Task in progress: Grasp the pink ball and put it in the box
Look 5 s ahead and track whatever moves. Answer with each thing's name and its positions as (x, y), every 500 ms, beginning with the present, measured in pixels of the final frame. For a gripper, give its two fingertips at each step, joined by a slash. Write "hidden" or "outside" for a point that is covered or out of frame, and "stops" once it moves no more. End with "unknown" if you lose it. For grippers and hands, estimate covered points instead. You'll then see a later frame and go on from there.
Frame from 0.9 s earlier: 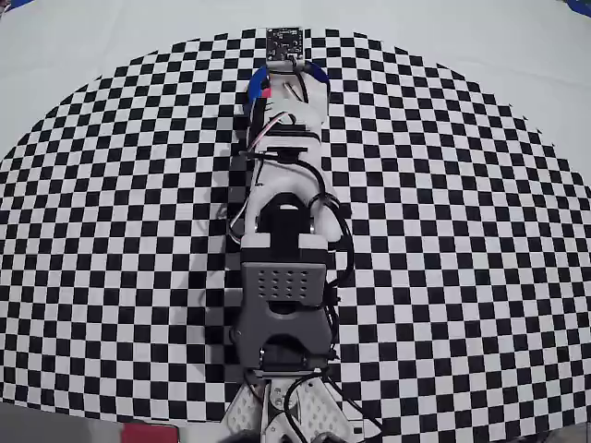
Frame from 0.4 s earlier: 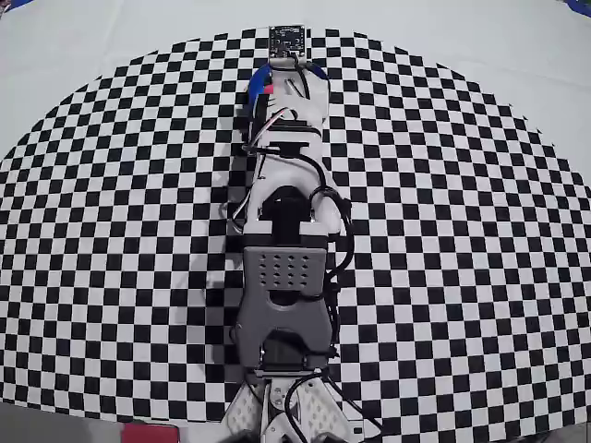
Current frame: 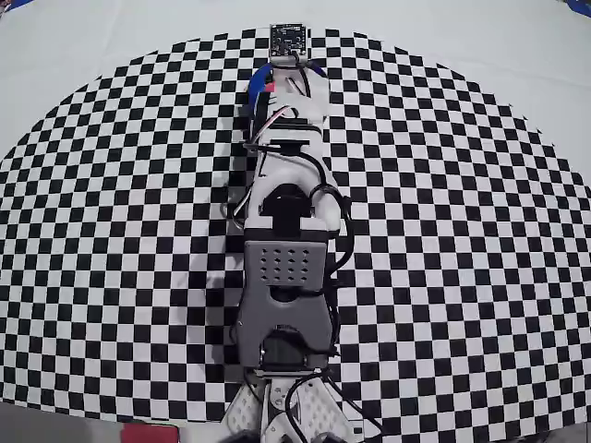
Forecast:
gripper: (309, 38)/(294, 39) (309, 38)/(294, 39) (309, 38)/(294, 39) (311, 38)/(296, 39) (311, 36)/(282, 39) (307, 37)/(266, 38) (272, 18)/(272, 17) (286, 104)/(286, 104) (295, 181)/(295, 181) (295, 195)/(295, 195) (295, 195)/(295, 195)

